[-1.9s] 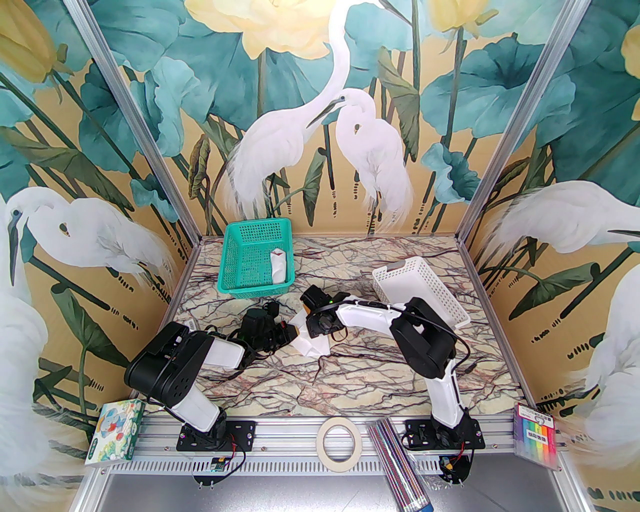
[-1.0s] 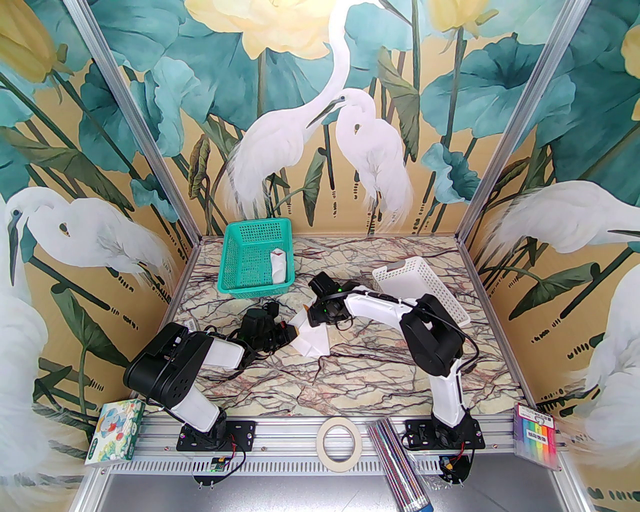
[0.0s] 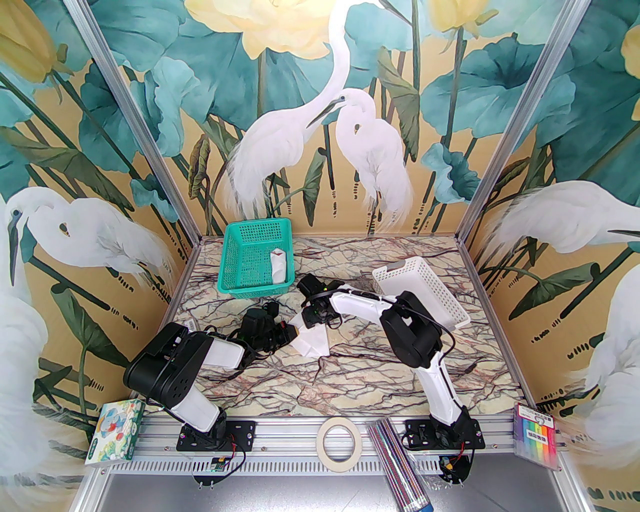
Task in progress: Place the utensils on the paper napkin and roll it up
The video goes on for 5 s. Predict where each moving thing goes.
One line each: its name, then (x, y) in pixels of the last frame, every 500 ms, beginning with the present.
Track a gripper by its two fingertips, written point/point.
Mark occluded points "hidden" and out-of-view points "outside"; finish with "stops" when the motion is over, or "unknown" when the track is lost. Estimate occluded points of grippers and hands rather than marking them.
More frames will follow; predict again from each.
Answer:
right gripper: (309, 329)/(306, 326) (310, 329)/(307, 326) (314, 337)/(312, 332) (319, 344)/(316, 339) (323, 352)/(321, 345) (325, 354)/(323, 347) (327, 355)/(325, 348) (326, 340)/(323, 332) (323, 322)/(321, 315) (322, 312)/(320, 305) (321, 310)/(319, 303)

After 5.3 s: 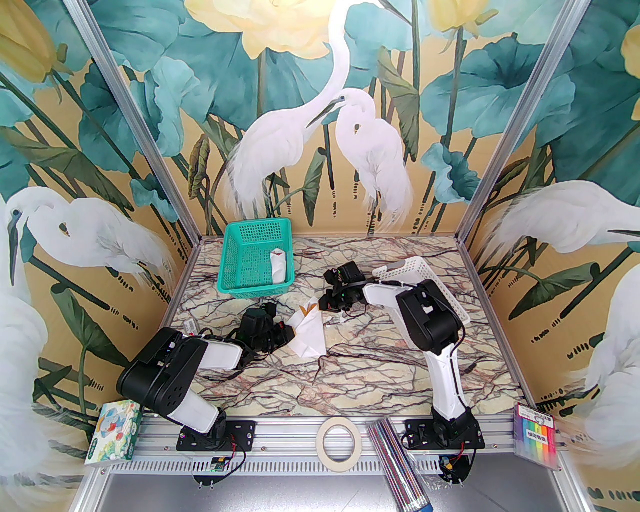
right gripper: (320, 310)/(319, 303) (322, 310)/(321, 303) (320, 314)/(318, 307) (321, 318)/(320, 311) (321, 322)/(320, 315) (320, 326)/(319, 319) (321, 329)/(320, 323) (323, 332)/(322, 325) (323, 335)/(322, 327) (323, 339)/(322, 331) (322, 343)/(321, 336)

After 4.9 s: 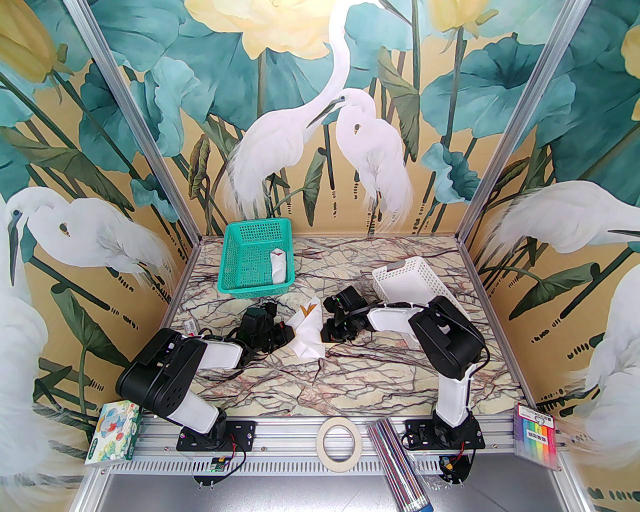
left gripper: (295, 336)/(294, 331) (295, 336)/(294, 331) (295, 336)/(294, 331) (296, 337)/(295, 332) (298, 342)/(296, 337) (298, 342)/(296, 337) (298, 341)/(295, 335) (290, 339)/(288, 333) (283, 338)/(280, 330) (283, 337)/(281, 330) (287, 335)/(285, 330)
right gripper: (322, 342)/(321, 335) (323, 348)/(321, 341) (324, 352)/(322, 345) (326, 348)/(323, 340) (320, 333)/(317, 325) (310, 329)/(307, 325) (307, 335)/(304, 331) stops

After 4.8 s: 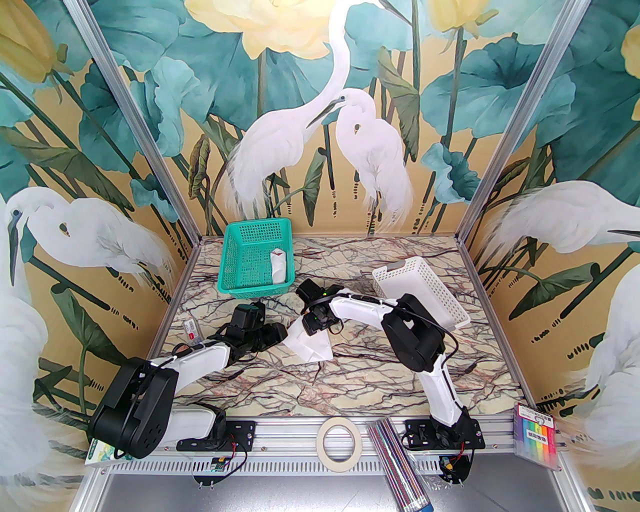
left gripper: (287, 335)/(285, 330) (288, 336)/(286, 331) (292, 339)/(290, 334) (296, 341)/(294, 335) (295, 337)/(293, 332) (295, 334)/(293, 329) (299, 335)/(298, 330) stops
right gripper: (310, 336)/(306, 332) (310, 336)/(306, 332) (310, 336)/(306, 332) (310, 336)/(306, 332) (310, 336)/(306, 332) (310, 336)/(306, 332) (310, 335)/(306, 331) (313, 338)/(310, 333) (322, 345)/(319, 338) (329, 351)/(326, 343) (329, 355)/(326, 347)

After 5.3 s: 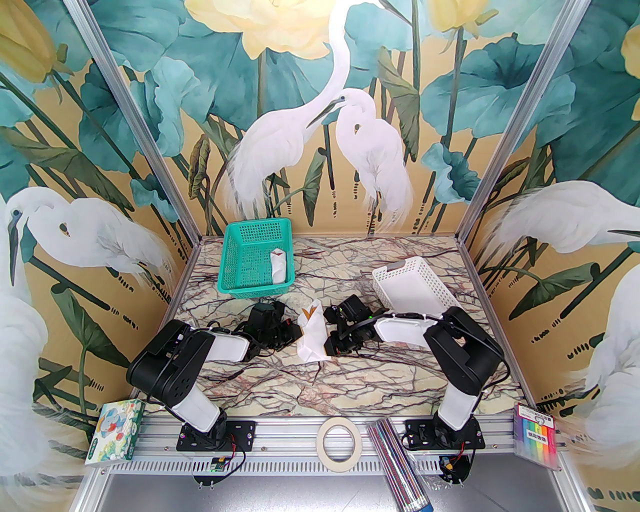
left gripper: (302, 335)/(301, 330) (301, 333)/(300, 327) (306, 326)/(304, 319) (315, 322)/(314, 316) (321, 326)/(320, 320) (321, 326)/(320, 320) (321, 323)/(320, 317) stops
right gripper: (327, 355)/(324, 347) (326, 357)/(324, 349) (326, 356)/(323, 349) (326, 355)/(323, 348) (325, 354)/(322, 346) (328, 357)/(325, 349) (328, 357)/(325, 349) (329, 355)/(326, 347) (329, 355)/(326, 347) (332, 350)/(330, 341) (336, 345)/(334, 335)

